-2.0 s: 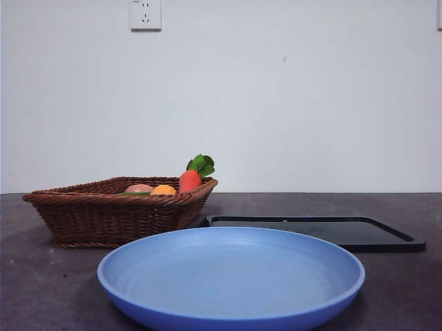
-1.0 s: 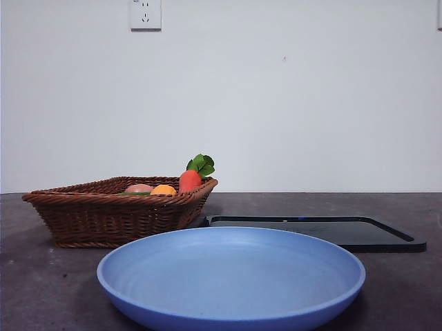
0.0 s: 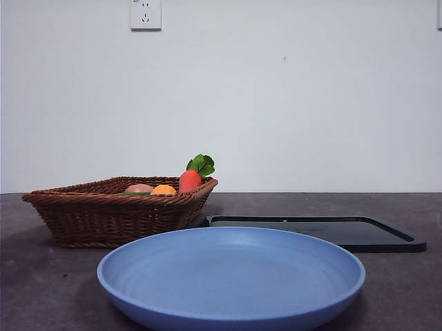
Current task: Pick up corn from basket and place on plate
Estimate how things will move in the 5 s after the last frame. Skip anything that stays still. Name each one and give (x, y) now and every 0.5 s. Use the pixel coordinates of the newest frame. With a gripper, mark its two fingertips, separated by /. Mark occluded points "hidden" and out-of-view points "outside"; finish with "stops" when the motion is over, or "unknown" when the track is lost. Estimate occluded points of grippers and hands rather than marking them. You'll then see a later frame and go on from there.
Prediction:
blue plate: (231, 280) (231, 280) (231, 280) (233, 284) (286, 208) (370, 82) (399, 52) (413, 60) (266, 171) (274, 174) (281, 174)
orange-yellow corn cob: (155, 201) (155, 201) (155, 201) (155, 201) hidden (155, 201) (155, 201) (143, 194) (182, 54) (237, 134) (255, 150)
left gripper: outside outside outside outside (18, 72)/(61, 38) (113, 149)/(163, 123) (125, 206)/(176, 197) (123, 195)/(160, 195) (147, 59)/(205, 52) (207, 141)/(263, 141) (233, 128)/(278, 107)
right gripper: outside (392, 90)/(426, 123) (330, 206)/(368, 224) (318, 259)/(338, 262) (351, 192)/(360, 191) outside outside outside (352, 165)/(359, 164) (357, 168)/(364, 167) (362, 170)/(369, 170)

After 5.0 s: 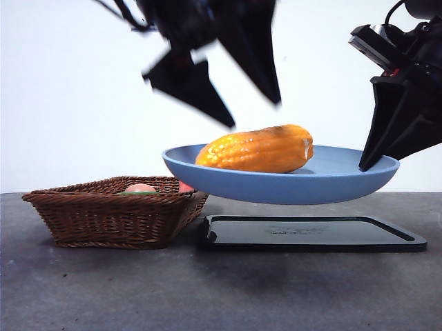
blue plate: (281, 174) (305, 196) (297, 220) stops
orange-yellow corn cob: (256, 150) (286, 178) (276, 205) stops
right gripper: (362, 170)/(369, 170) (374, 194)/(380, 194) (357, 220)/(365, 221) (355, 178)/(384, 194) (377, 66)/(409, 85) outside outside outside outside outside outside

